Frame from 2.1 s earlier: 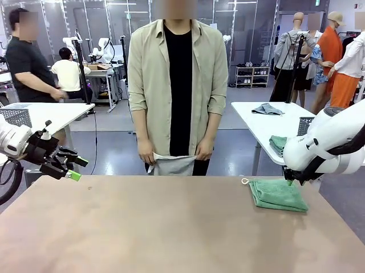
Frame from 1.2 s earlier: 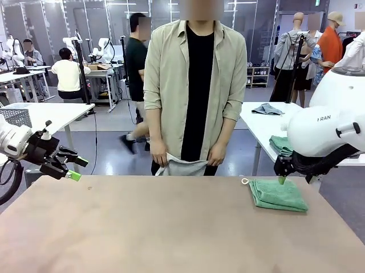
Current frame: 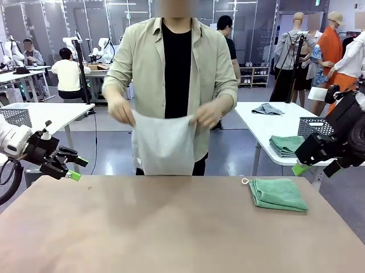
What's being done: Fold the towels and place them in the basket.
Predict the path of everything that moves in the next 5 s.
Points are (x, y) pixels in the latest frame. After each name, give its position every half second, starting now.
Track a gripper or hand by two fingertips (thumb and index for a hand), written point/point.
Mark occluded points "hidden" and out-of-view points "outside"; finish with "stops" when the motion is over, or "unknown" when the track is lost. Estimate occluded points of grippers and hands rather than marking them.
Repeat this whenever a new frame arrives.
white towel: (164, 148) (151, 133) (156, 175) (161, 218) (162, 226) stops
hand on the left: (131, 115)/(133, 125) (106, 66)/(104, 80) (119, 118)/(115, 130) (132, 170)/(127, 180) (134, 167)/(132, 173) (117, 173)/(114, 179) (131, 174)/(127, 180) (159, 170)/(155, 177) (198, 156)/(197, 164) outside outside
hand on the right: (191, 121)/(199, 125) (207, 70)/(212, 79) (202, 119)/(207, 128) (196, 168)/(202, 177) (200, 162)/(205, 167) (194, 153)/(197, 159) (197, 152)/(200, 159) outside outside outside outside
robot's left gripper: (79, 178)/(87, 165) (79, 178)/(87, 165) (79, 178)/(87, 165) (79, 178)/(87, 165) (80, 175)/(88, 161) (78, 186)/(89, 167) (75, 217)/(89, 193) (73, 222)/(84, 198) (75, 223)/(86, 198) (78, 239)/(87, 213) (77, 258)/(87, 228)
robot's right gripper: (325, 174)/(297, 172) (327, 174)/(298, 171) (327, 174)/(298, 171) (327, 174)/(298, 171) (317, 170)/(291, 173) (268, 169)/(257, 190) (228, 201)/(232, 231) (222, 214)/(229, 244) (222, 213)/(228, 243) (223, 223)/(230, 251) (218, 233)/(223, 258)

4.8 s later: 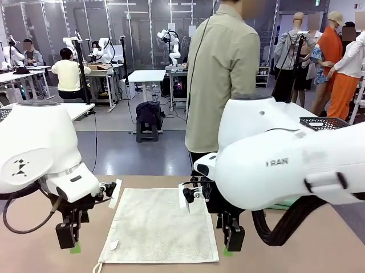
blue-gray towel: hidden (267, 109) (267, 109) (267, 109) (267, 109) (266, 108) (262, 115) (261, 112) (261, 111) (261, 110) (262, 114)
hand on the left: outside outside outside outside (250, 126)/(249, 132) (257, 115)/(252, 121) (267, 102)/(265, 108) (267, 104)/(265, 111) (265, 103)/(264, 110) (264, 101)/(262, 109) (269, 103)/(267, 110)
hand on the right: outside outside (248, 107)/(252, 107) (250, 109)/(255, 108) (253, 106)/(258, 105) (260, 99)/(266, 97) (262, 96)/(267, 98) (259, 91)/(264, 89) (258, 88)/(264, 86) (258, 86)/(263, 84) (256, 88)/(261, 86)
robot's left gripper: (76, 251)/(86, 223) (85, 257)/(94, 227) (98, 260)/(107, 230) (101, 264)/(111, 234) (101, 264)/(111, 234) (100, 267)/(110, 237) (97, 271)/(108, 241) (97, 271)/(108, 242) outside/(110, 245) outside/(110, 248) outside/(109, 249)
robot's right gripper: (221, 230)/(227, 256) (215, 237)/(220, 263) (216, 239)/(221, 265) (214, 243)/(219, 269) (214, 242)/(219, 268) (214, 247)/(219, 272) (212, 250)/outside (213, 250)/outside (214, 249)/outside (214, 253)/outside (212, 253)/outside

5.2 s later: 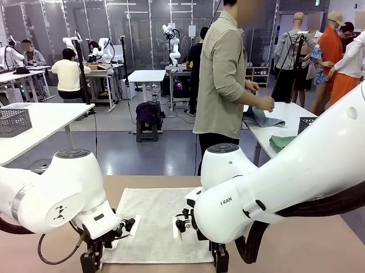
white towel: (162, 226) (162, 226) (162, 226) (162, 226) (162, 226) (162, 226) (162, 226) (162, 226) (162, 223) (162, 220) (162, 216)
blue-gray towel: (262, 117) (263, 115) (261, 111) (280, 98) (291, 99) (278, 122) (273, 121) (269, 120) stops
hand on the left: (273, 104)/(271, 111) (262, 98)/(261, 105) (273, 114)/(271, 119) (297, 86)/(296, 93) (296, 83)/(295, 90) (279, 112)/(276, 119) (285, 113)/(281, 121) (291, 115)/(287, 122) (276, 118)/(273, 124) (262, 120)/(259, 127) (253, 122)/(250, 128)
hand on the right: (254, 91)/(259, 89) (255, 88)/(259, 86) (258, 85)/(263, 84) (273, 75)/(277, 74) (282, 64)/(285, 65) outside outside (259, 106)/(263, 109) (257, 108)/(262, 111) stops
robot's left gripper: outside/(109, 249) outside/(109, 251) outside/(111, 248) (103, 270)/(112, 249) (105, 267)/(111, 254) (107, 263)/(110, 256) (109, 259)/(109, 257) (109, 259)/(110, 257) (108, 244)/(109, 243) (106, 237)/(107, 235) (107, 236)/(108, 234)
robot's right gripper: (213, 253)/outside (213, 256)/outside (212, 256)/outside (212, 258)/(214, 272) (212, 260)/(214, 270) (213, 263)/(213, 265) (213, 263)/(213, 264) (213, 263)/(213, 263) (214, 252)/(214, 252) (212, 243)/(212, 243) (212, 241)/(212, 242)

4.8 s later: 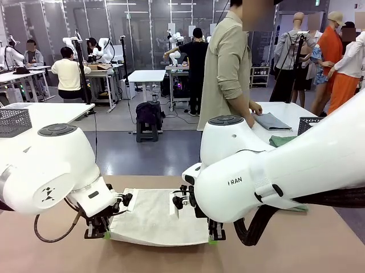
white towel: (162, 218) (162, 214) (162, 210) (161, 208) (161, 208) (162, 208) (162, 206) stops
hand on the left: (253, 122)/(250, 128) outside outside outside outside outside outside (242, 140)/(236, 146) outside outside outside
hand on the right: (255, 111)/(260, 115) (255, 104)/(260, 107) (254, 97)/(260, 99) (254, 92)/(260, 94) outside outside outside outside outside outside (253, 94)/(258, 93)
robot's left gripper: (107, 237)/(107, 235) (112, 223)/(112, 221) (117, 195)/(118, 194) (119, 191)/(120, 189) (119, 191)/(120, 189) (119, 191)/(120, 189) (123, 185)/(123, 184) (125, 181)/(126, 180) (129, 183)/(130, 182) (127, 187)/(127, 186) (125, 190)/(125, 187)
robot's right gripper: (212, 243)/(212, 243) (210, 230)/(210, 230) (209, 204)/(209, 204) (206, 195)/(206, 195) (206, 196)/(206, 196) (206, 195)/(206, 196) (204, 188)/(204, 188) (206, 183)/(206, 183) (204, 186)/(204, 186) (203, 187)/(203, 187) (203, 188)/(203, 190)

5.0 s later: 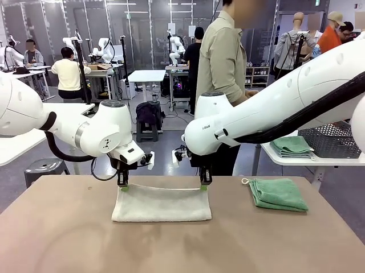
hand on the right: (253, 94)/(258, 93) outside outside outside (271, 122)/(275, 126) outside outside outside outside outside outside
robot's left gripper: (125, 190)/(125, 187) (127, 190)/(128, 179) (121, 183)/(123, 169) (105, 172)/(109, 158) (84, 165)/(89, 152) (76, 167)/(83, 154) (82, 168)/(88, 155) (81, 170)/(88, 158) stops
robot's right gripper: (203, 188)/(203, 190) (201, 182)/(203, 192) (203, 173)/(204, 185) (197, 169)/(191, 179) (212, 179)/(199, 182) (217, 200)/(202, 196) (217, 199)/(202, 196) (217, 200)/(201, 195) (214, 197)/(198, 190) (217, 197)/(201, 190) (222, 200)/(201, 191)

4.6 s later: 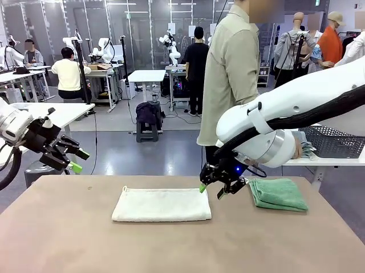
blue-gray towel: (293, 140) (289, 141) (285, 142) (283, 141) (282, 138) hidden hidden (281, 99) hidden hidden hidden
stack of green and gray towels: (290, 146) (287, 147) (284, 148) (283, 146) (282, 142) hidden hidden (282, 102) hidden hidden hidden
dark gray plastic basket: (332, 138) hidden hidden hidden hidden hidden hidden (285, 114) stops
hand on the left: (300, 147)/(298, 157) (295, 148)/(294, 157) (290, 149)/(290, 156) outside outside outside (296, 89)/(298, 90) (293, 91)/(286, 98) outside outside outside
robot's right gripper: (219, 197)/(201, 190) (223, 201)/(201, 191) (219, 201)/(197, 192) (215, 201)/(194, 192) (215, 200)/(194, 192) (213, 202)/(192, 194) (212, 206)/(190, 198) (208, 206)/(190, 199) (208, 206)/(192, 200) stops

